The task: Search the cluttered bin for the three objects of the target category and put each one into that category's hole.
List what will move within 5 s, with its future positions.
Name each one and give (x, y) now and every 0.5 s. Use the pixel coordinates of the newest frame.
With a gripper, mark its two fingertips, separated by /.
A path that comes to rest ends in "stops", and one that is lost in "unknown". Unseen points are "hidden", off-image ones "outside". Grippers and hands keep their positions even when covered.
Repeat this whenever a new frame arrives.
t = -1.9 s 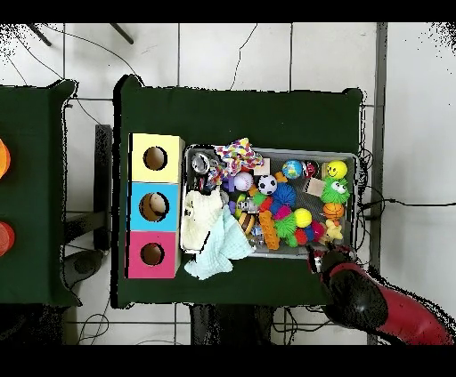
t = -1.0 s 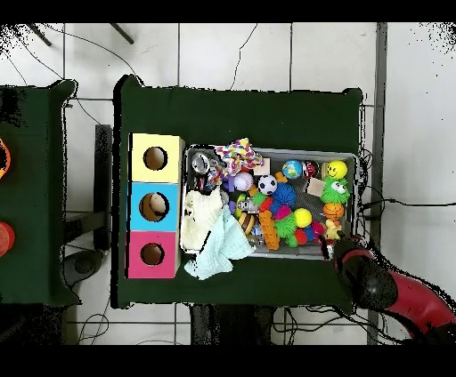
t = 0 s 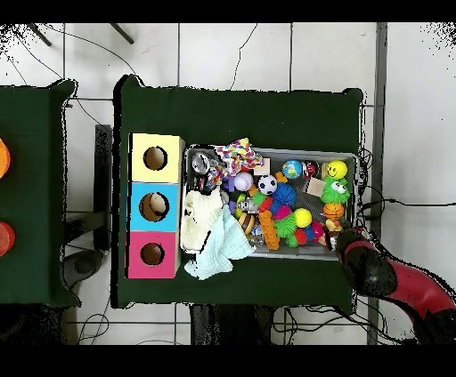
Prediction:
small yellow plush toy: (333, 230) (333, 230) (333, 230) (333, 230) (333, 230) (333, 228) (333, 230) (332, 234) (328, 238) (321, 242) (313, 250)
gripper: (329, 226)/(342, 223) (330, 225)/(342, 222) (328, 225)/(340, 221) (322, 218)/(334, 214) (322, 218)/(333, 214) (326, 214)/(326, 214) (325, 216)/(325, 216) (327, 225)/(327, 225) (327, 230)/(327, 230) (325, 235)/(325, 235) (321, 246)/(321, 246)

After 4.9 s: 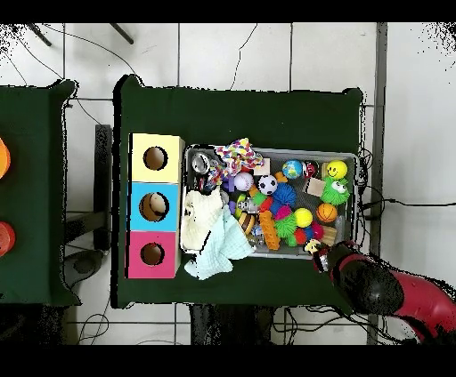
small yellow plush toy: (315, 248) (306, 260) (282, 267) (256, 273) (231, 280) (210, 289) (193, 294) (177, 299) (175, 301) (172, 308) (172, 310)
gripper: (322, 243)/(322, 243) (314, 257)/(314, 257) (291, 264)/(291, 264) (262, 271)/(262, 271) (238, 277)/(238, 277) (216, 290)/(216, 290) (200, 295)/(200, 295) (179, 299)/(179, 299) (177, 304)/(177, 304) (176, 310)/(176, 310) (173, 311)/(173, 311)

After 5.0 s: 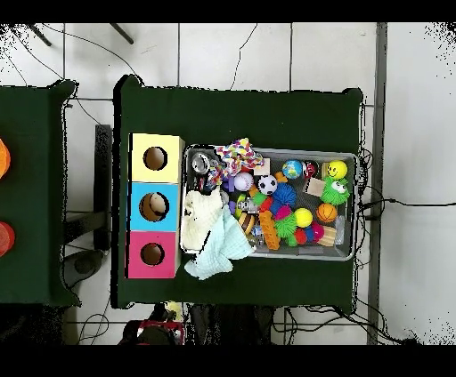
small yellow plush toy: (172, 310) (166, 308) (168, 292) (161, 282) (153, 276) (152, 275) (150, 272) (145, 268) (141, 261) (140, 251) (150, 247)
gripper: (174, 311)/(174, 311) (169, 309)/(169, 309) (174, 294)/(174, 294) (169, 284)/(169, 284) (155, 276)/(155, 276) (148, 272)/(148, 272) (146, 266)/(146, 266) (145, 265)/(145, 265) (142, 261)/(142, 261) (140, 251)/(140, 251) (150, 246)/(150, 246)

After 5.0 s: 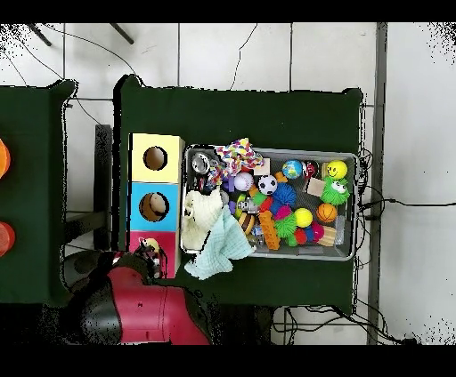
small yellow plush toy: (150, 247) (150, 248) (150, 249) (152, 247) (153, 246) (153, 245) (151, 244) (149, 244) (154, 254) (153, 257) (150, 260)
gripper: (152, 246)/(152, 246) (154, 246)/(154, 246) (151, 248)/(151, 248) (153, 245)/(153, 245) (155, 243)/(155, 243) (155, 242)/(155, 242) (152, 240)/(152, 240) (152, 244)/(152, 244) (157, 256)/(157, 256) (156, 259)/(156, 259) (151, 262)/(151, 262)

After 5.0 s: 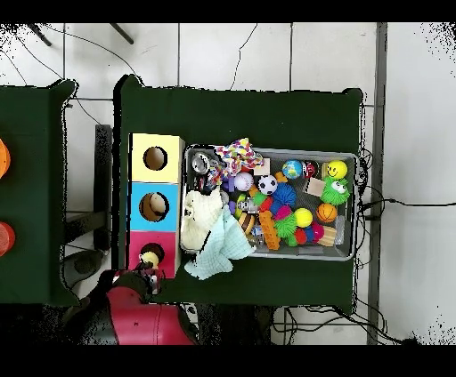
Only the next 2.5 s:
gripper: (151, 262)/(151, 262) (151, 264)/(151, 264) (143, 265)/(159, 264) (143, 265)/(159, 264) (141, 262)/(157, 262) (145, 258)/(161, 257)

